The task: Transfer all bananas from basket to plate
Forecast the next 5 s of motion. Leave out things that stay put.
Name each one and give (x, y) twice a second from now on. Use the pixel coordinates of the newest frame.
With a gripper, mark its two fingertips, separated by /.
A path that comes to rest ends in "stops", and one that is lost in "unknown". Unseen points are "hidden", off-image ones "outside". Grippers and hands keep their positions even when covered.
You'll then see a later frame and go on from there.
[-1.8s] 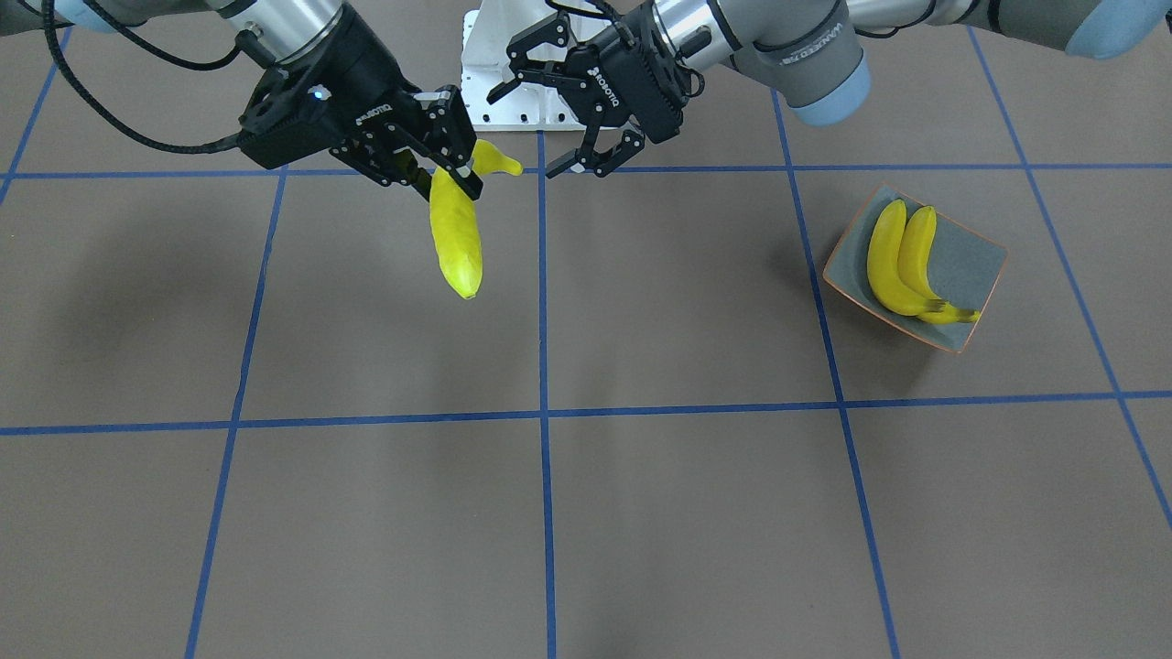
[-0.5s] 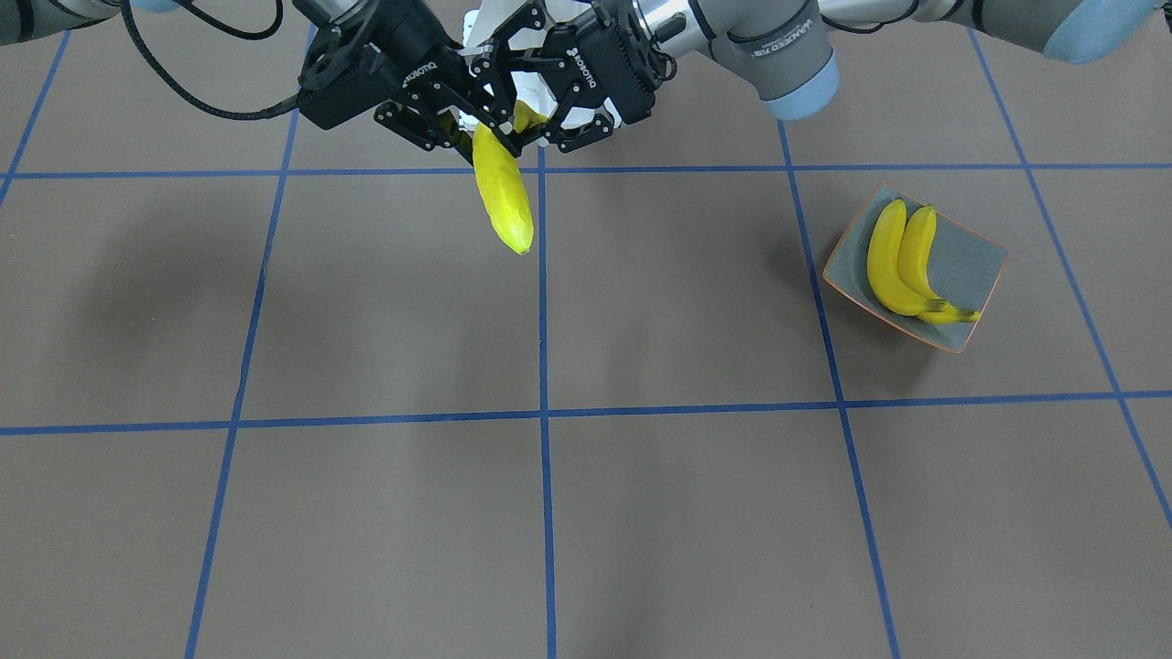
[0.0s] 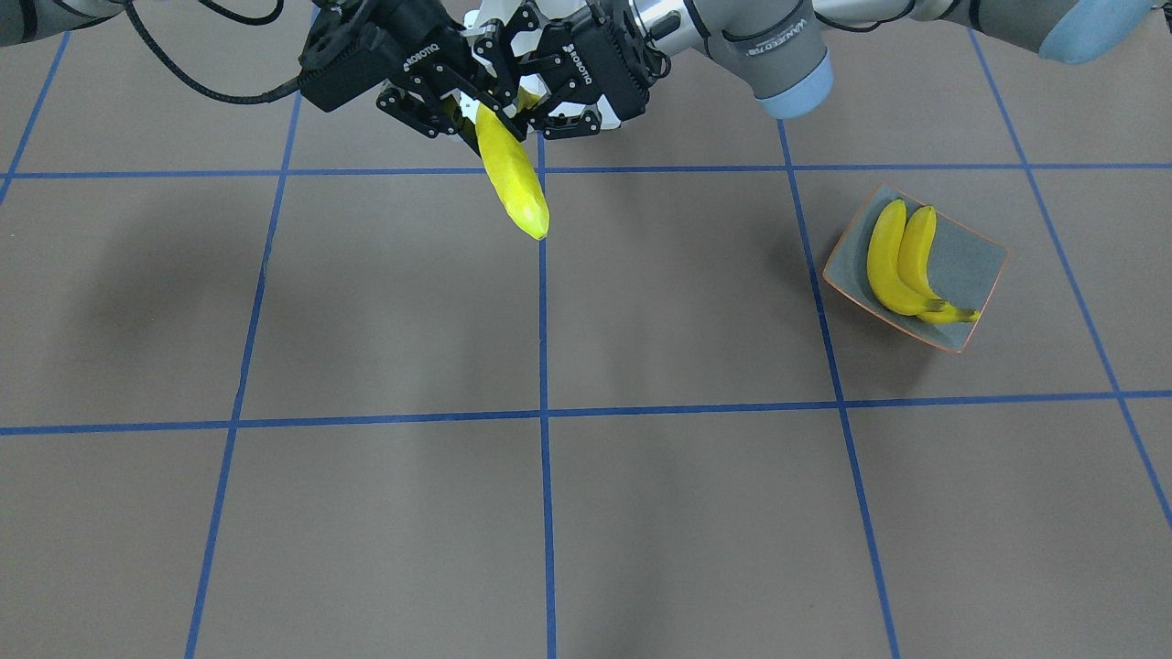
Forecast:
yellow banana: (513, 168) (593, 181) (673, 194) (759, 214) (850, 242) (884, 256) (882, 261) stops
robot's left gripper: (498, 131)/(476, 99) (511, 138)/(490, 107) (603, 151)/(583, 126) (741, 197)/(720, 181) (826, 225)/(803, 214) (867, 235)/(843, 225) (889, 247)/(849, 230) (918, 245)/(863, 216) (920, 233)/(866, 197) (913, 233)/(859, 196) (909, 233)/(855, 195)
robot's right gripper: (528, 137)/(495, 152) (525, 124)/(454, 158) (422, 210)/(349, 230) (263, 298)/(183, 309) (103, 310)/(12, 324) outside outside outside outside outside outside

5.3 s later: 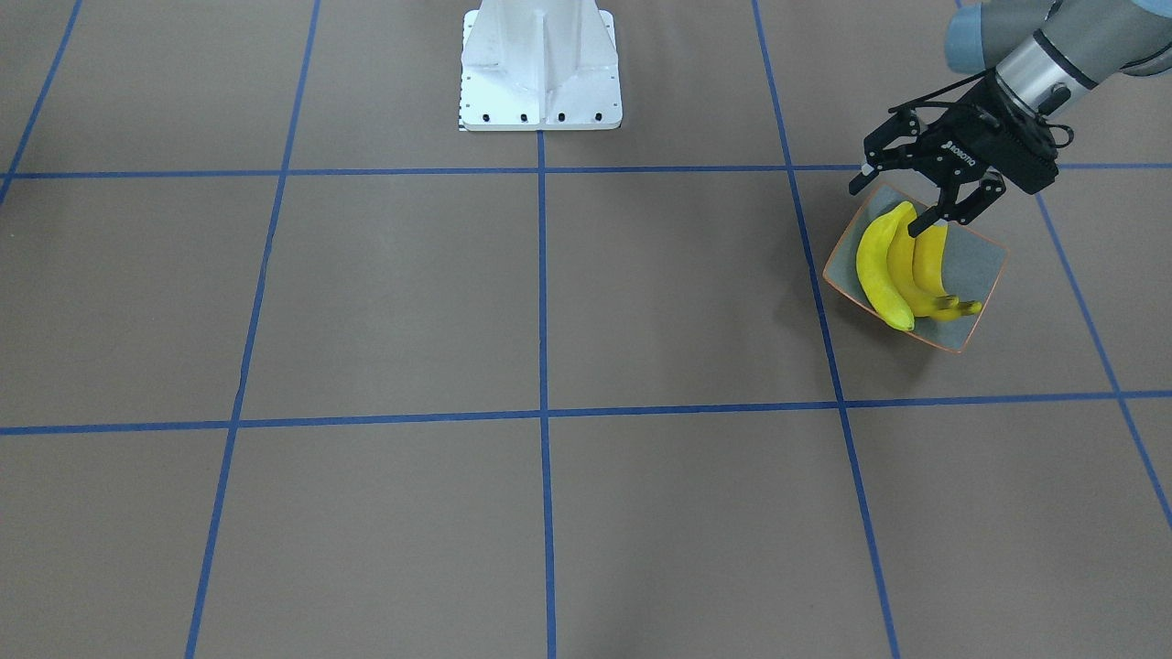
robot's left gripper: (907, 233)/(852, 194) (903, 234)/(849, 194) (899, 235)/(844, 195) (895, 236)/(840, 195) (891, 239)/(837, 197) (891, 239)/(836, 198) (889, 240)/(835, 198) (887, 241)/(833, 199) (886, 241)/(832, 200) (883, 241)/(829, 200) (857, 242)/(802, 201)

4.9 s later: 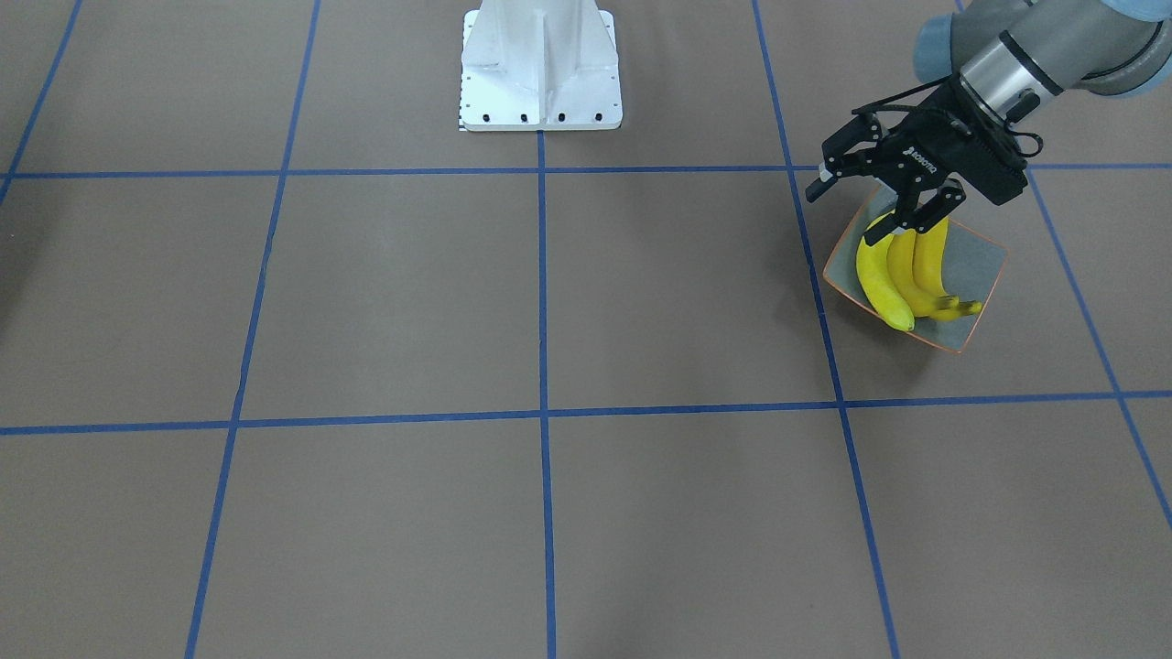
yellow banana: hidden hidden hidden (306, 322) (389, 248) (484, 171) (526, 149) (531, 143) (545, 153) (558, 164) (700, 190)
robot's left gripper: (863, 241)/(808, 200) (791, 243)/(737, 204) (709, 234)/(651, 195) (636, 211)/(574, 169) (595, 197)/(531, 152) (576, 188)/(512, 144) (561, 181)/(503, 139) (540, 175)/(506, 150) (541, 174)/(517, 157) (579, 181)/(556, 165) (721, 205)/(699, 191)
robot's right gripper: outside outside outside (137, 413)/(134, 403) (364, 296)/(349, 297) (465, 222)/(445, 228) (505, 196)/(484, 204) (509, 184)/(487, 193) (506, 147)/(456, 179) (412, 194)/(357, 220) (238, 285)/(169, 290)

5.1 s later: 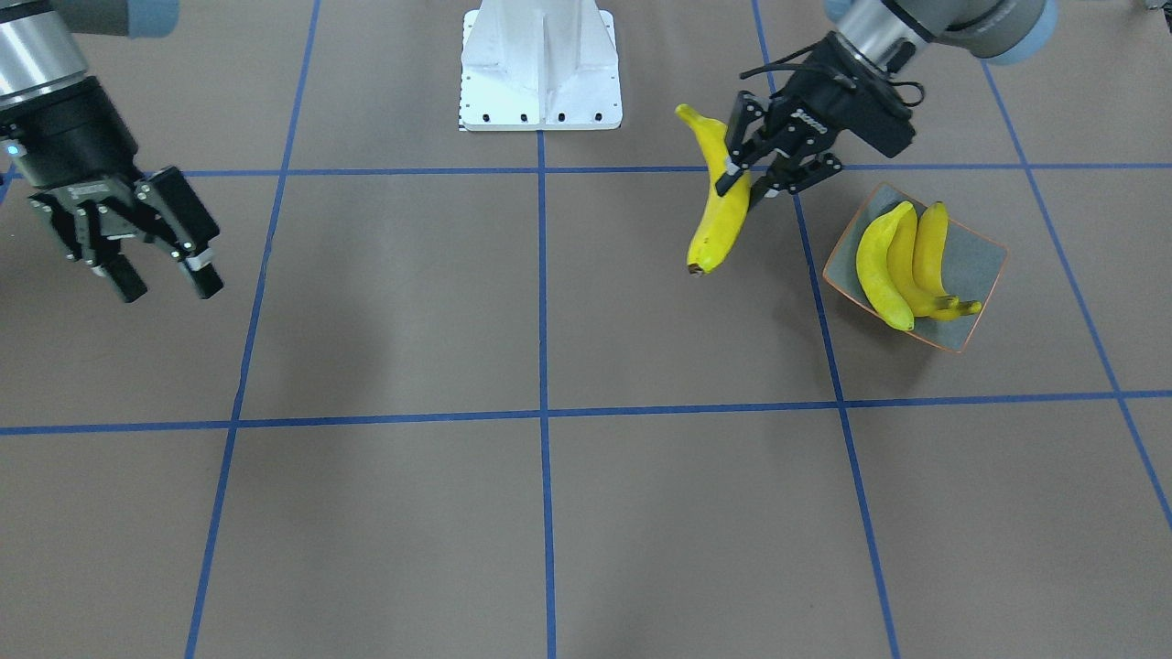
yellow banana: (720, 194) (804, 215) (889, 236) (927, 252) (924, 266) (920, 263) (916, 253) stops
robot's left gripper: (746, 208)/(724, 195) (884, 227)/(861, 216) (943, 248)/(919, 234) (963, 256)/(946, 239) (954, 274)/(940, 256) (940, 275)/(925, 253) (960, 276)/(923, 226) (1040, 284)/(975, 241) outside/(1141, 238) outside outside
robot's right gripper: (211, 293)/(140, 297) (22, 305)/outside outside outside outside outside outside outside outside outside outside

